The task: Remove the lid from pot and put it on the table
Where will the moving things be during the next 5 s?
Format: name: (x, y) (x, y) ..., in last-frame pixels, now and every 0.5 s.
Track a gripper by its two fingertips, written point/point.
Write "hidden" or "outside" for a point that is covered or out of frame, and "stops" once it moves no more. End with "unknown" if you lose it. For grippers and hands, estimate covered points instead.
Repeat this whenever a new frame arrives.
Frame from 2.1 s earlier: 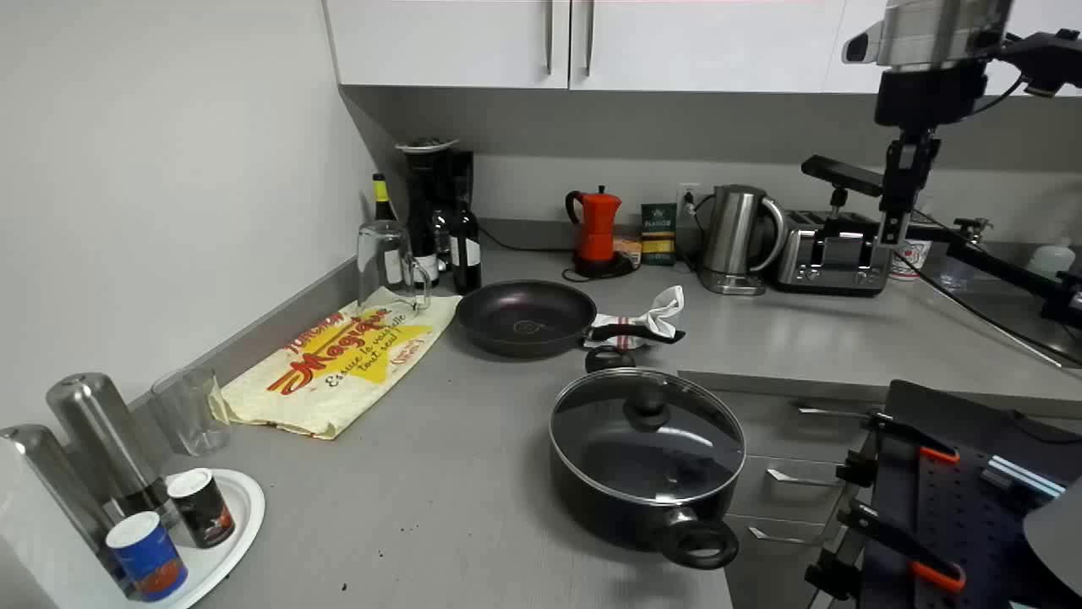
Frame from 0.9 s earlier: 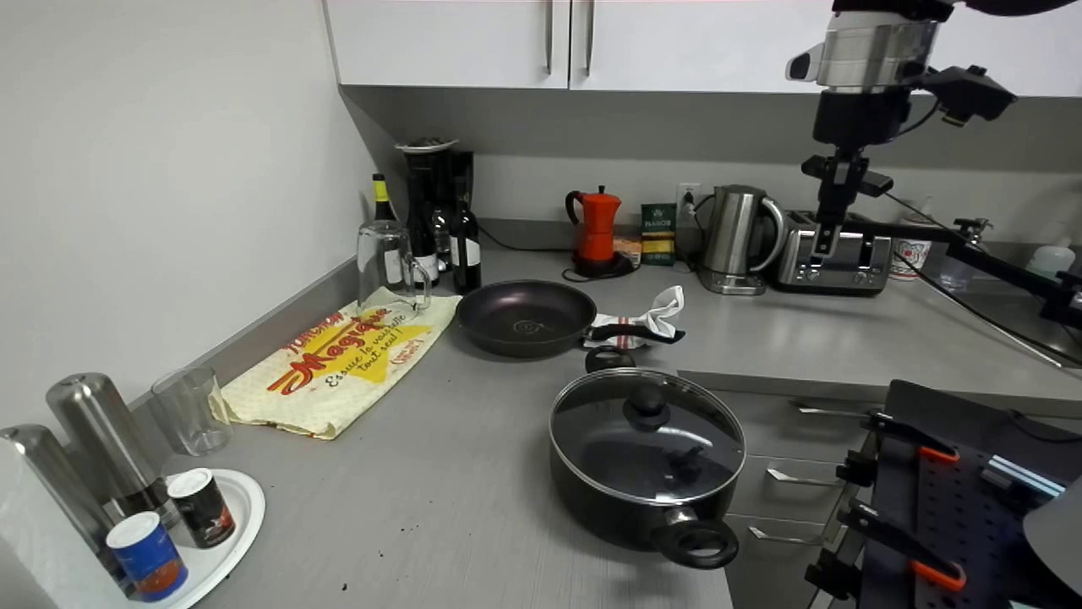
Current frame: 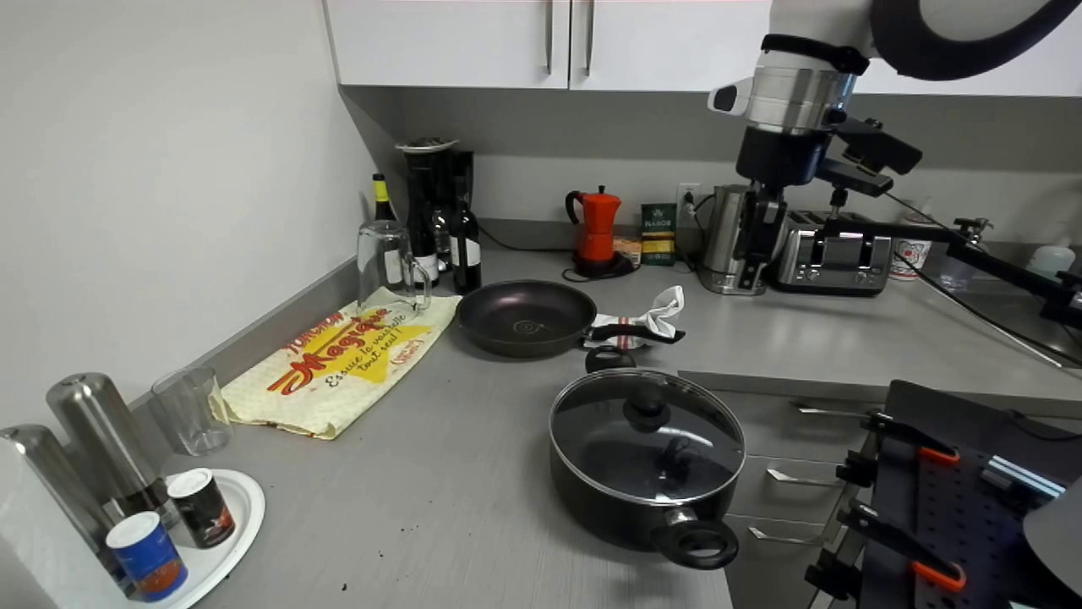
glass lid with black knob: (646, 433) (646, 433) (646, 433) (646, 433) (646, 433) (646, 433) (646, 435) (647, 440) (647, 437) (636, 415) (624, 416)
gripper: (738, 259)/(739, 289) (692, 277)/(697, 306) (653, 303)/(658, 333) (641, 339)/(646, 371) (649, 363)/(655, 397) (653, 382)/(660, 418) (651, 394)/(658, 426) (650, 401)/(654, 420) (649, 398)/(653, 417) (639, 373)/(642, 392) (630, 373)/(634, 393)

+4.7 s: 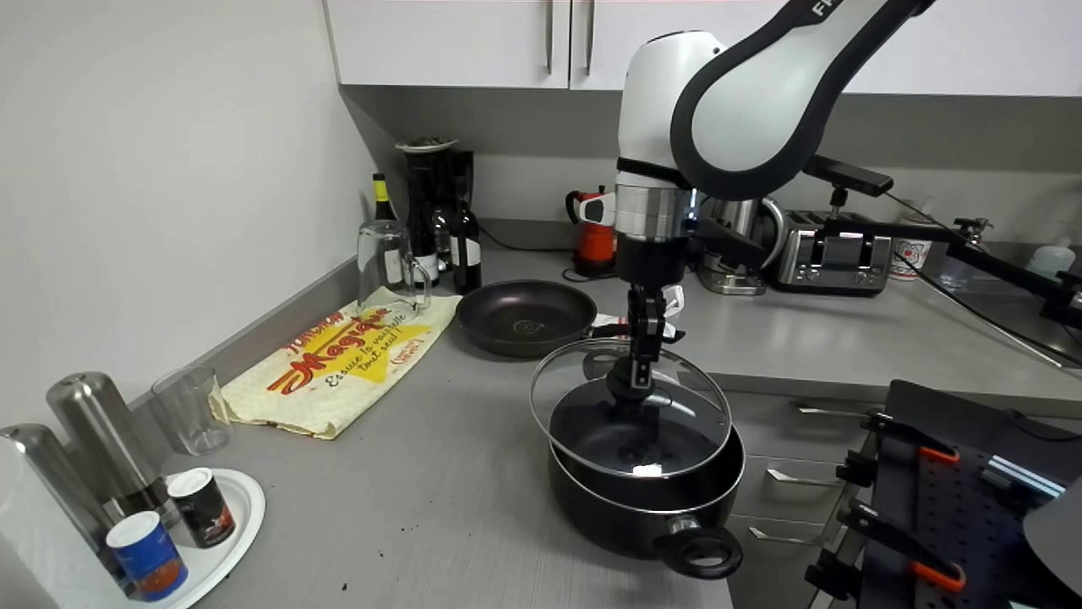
glass lid with black knob: (631, 406) (618, 425) (568, 434) (515, 441) (464, 474) (429, 521) (410, 561) (417, 592) (437, 607) (443, 607) (448, 607)
gripper: (634, 367)/(638, 386) (622, 380)/(630, 402) (587, 380)/(598, 405) (530, 380)/(540, 406) (475, 413)/(483, 442) (435, 461)/(447, 494) (418, 505)/(431, 539) (426, 538)/(440, 571) (440, 567)/(455, 600) (445, 577)/outside (445, 578)/outside

